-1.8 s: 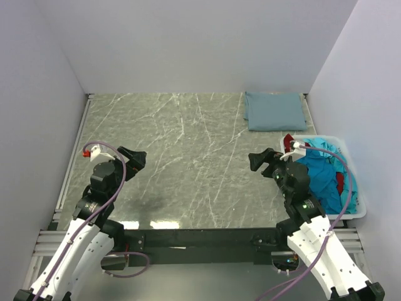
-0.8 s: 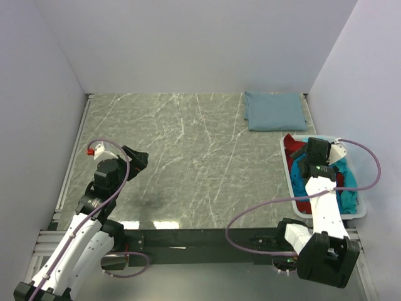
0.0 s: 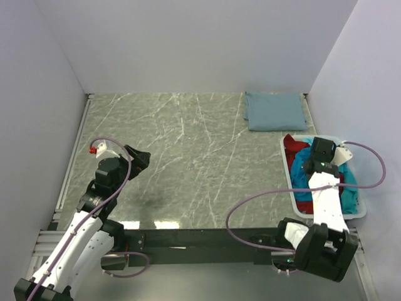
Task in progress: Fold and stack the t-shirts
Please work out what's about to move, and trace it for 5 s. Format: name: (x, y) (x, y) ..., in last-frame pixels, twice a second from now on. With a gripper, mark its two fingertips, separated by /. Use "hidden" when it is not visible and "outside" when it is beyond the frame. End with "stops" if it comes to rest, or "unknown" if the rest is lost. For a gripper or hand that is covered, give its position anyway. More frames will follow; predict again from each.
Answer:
teal blue t-shirt: (313, 175) (321, 144) (289, 97) (189, 147) (182, 155) (177, 162) (177, 162) (177, 161) (174, 160) (172, 159) (181, 155)
robot's left gripper: (134, 164)/(148, 153) (135, 164)/(150, 153) (135, 165)/(150, 154) (133, 171)/(147, 159) (138, 175)/(152, 163) (165, 191)/(181, 184) (179, 191)/(185, 189) (182, 188)/(182, 188) (158, 174)/(158, 174) (153, 178)/(153, 178) (144, 163)/(144, 163)
robot's right gripper: (312, 171)/(312, 171) (339, 130)/(339, 130) (294, 69)/(294, 69) (199, 130)/(199, 130) (169, 153)/(188, 150) (228, 146)/(246, 151) (228, 151)/(246, 157) (230, 157)/(248, 160) (208, 179)/(223, 177) (199, 181)/(201, 181) (220, 156)/(220, 156)

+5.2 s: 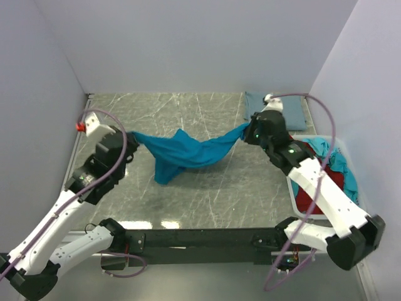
teal blue t-shirt: (185, 152) (191, 126) (188, 163) (194, 179) stops
robot's left gripper: (132, 133)/(132, 133) (84, 102)/(84, 102) (127, 107)/(127, 107) (140, 144)/(155, 134) (121, 146)/(136, 133) (127, 142)/(133, 136) (129, 143)/(134, 138) (126, 146)/(132, 142) (136, 144)/(136, 144) (136, 149)/(136, 149) (136, 150)/(136, 150)
robot's right gripper: (245, 130)/(245, 130) (290, 108)/(290, 108) (261, 110)/(261, 110) (233, 132)/(251, 135) (224, 158)/(243, 157) (221, 179)/(239, 177) (222, 178)/(241, 176) (223, 178)/(242, 176) (223, 181)/(240, 179) (222, 191)/(233, 190) (225, 188)/(230, 188)

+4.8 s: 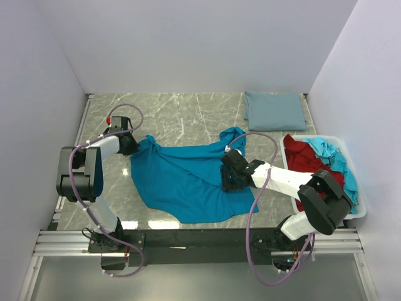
teal blue t-shirt: (194, 179) (194, 179) (194, 179) (187, 172) (189, 147) (181, 140) (171, 160) (173, 165) stops
robot's left gripper: (136, 150)/(136, 150) (136, 150)/(136, 150) (135, 151)/(135, 151) (124, 127)/(124, 127) (77, 82)/(77, 82) outside (67, 44)/(67, 44) (116, 103)/(133, 95) (114, 105)/(131, 95) (120, 158)/(134, 144) (117, 151)/(129, 137)
robot's right gripper: (223, 189)/(230, 188) (228, 186)/(230, 186) (229, 182)/(229, 182) (237, 141)/(237, 141) (289, 101)/(289, 101) (329, 104)/(329, 104) (286, 83)/(286, 83) (225, 112)/(239, 113) (222, 111)/(239, 113) (211, 142)/(228, 142) (214, 147)/(230, 148)

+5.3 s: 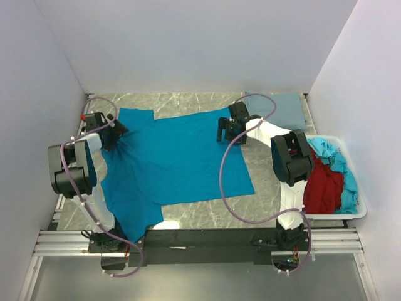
teal blue t-shirt: (170, 164) (170, 157) (170, 157) (170, 157) (170, 157) (170, 157) (170, 157) (170, 157) (171, 156) (171, 154) (172, 151)
robot's left gripper: (115, 144)/(127, 130) (116, 137)/(129, 124) (114, 129)/(128, 115) (139, 197)/(153, 182) (141, 220)/(153, 207) (146, 216)/(146, 216) (145, 211)/(145, 211) (145, 211)/(145, 211) (144, 207)/(144, 207) (144, 196)/(144, 196) (140, 187)/(140, 187)
robot's right gripper: (218, 141)/(234, 144) (222, 137)/(237, 139) (228, 131)/(246, 135) (234, 147)/(252, 152) (236, 149)/(253, 153) (237, 151)/(255, 156) (243, 177)/(261, 183) (243, 188)/(254, 193) (247, 187)/(247, 187) (248, 182)/(248, 182) (247, 172)/(247, 172)

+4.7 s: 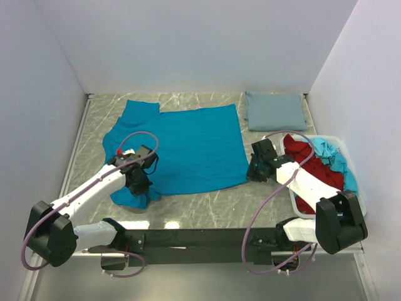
teal blue t-shirt: (172, 153) (172, 151) (172, 146) (172, 143) (173, 141) stops
robot's left gripper: (143, 192)/(143, 192) (141, 183)/(141, 183) (140, 168)/(140, 168) (141, 155)/(141, 155) (137, 146)/(137, 146) (132, 144)/(143, 140) (130, 141)/(149, 132) (136, 168)/(153, 157) (137, 153)/(153, 142) (136, 150)/(152, 138) (116, 136)/(128, 122)
robot's right gripper: (248, 178)/(248, 178) (246, 168)/(246, 168) (244, 158)/(244, 158) (242, 149)/(242, 149) (241, 148)/(241, 148) (240, 145)/(242, 145) (234, 140)/(250, 145) (237, 148)/(254, 152) (241, 146)/(259, 150) (244, 144)/(262, 149) (247, 144)/(265, 149)

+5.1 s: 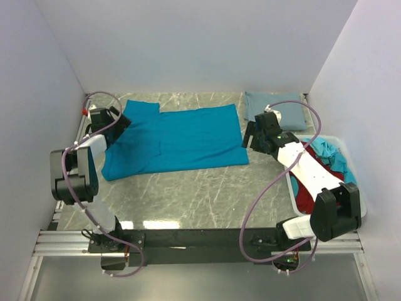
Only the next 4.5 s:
teal blue t-shirt: (173, 140) (173, 140) (174, 143) (174, 162) (173, 168) stops
robot's left gripper: (119, 134)/(130, 120) (132, 144)/(144, 131) (136, 152)/(147, 139) (132, 174)/(143, 159) (120, 163)/(132, 146) (118, 118)/(132, 106) (125, 122)/(139, 117) (129, 123)/(134, 122) (131, 123)/(131, 123) (132, 125)/(132, 125)
robot's right gripper: (246, 144)/(264, 148) (220, 145)/(237, 147) (220, 154)/(237, 156) (227, 177)/(245, 180) (228, 159)/(247, 163) (245, 135)/(264, 143) (249, 137)/(269, 144) (250, 142)/(269, 149) (245, 141)/(264, 147) (229, 117)/(245, 121)

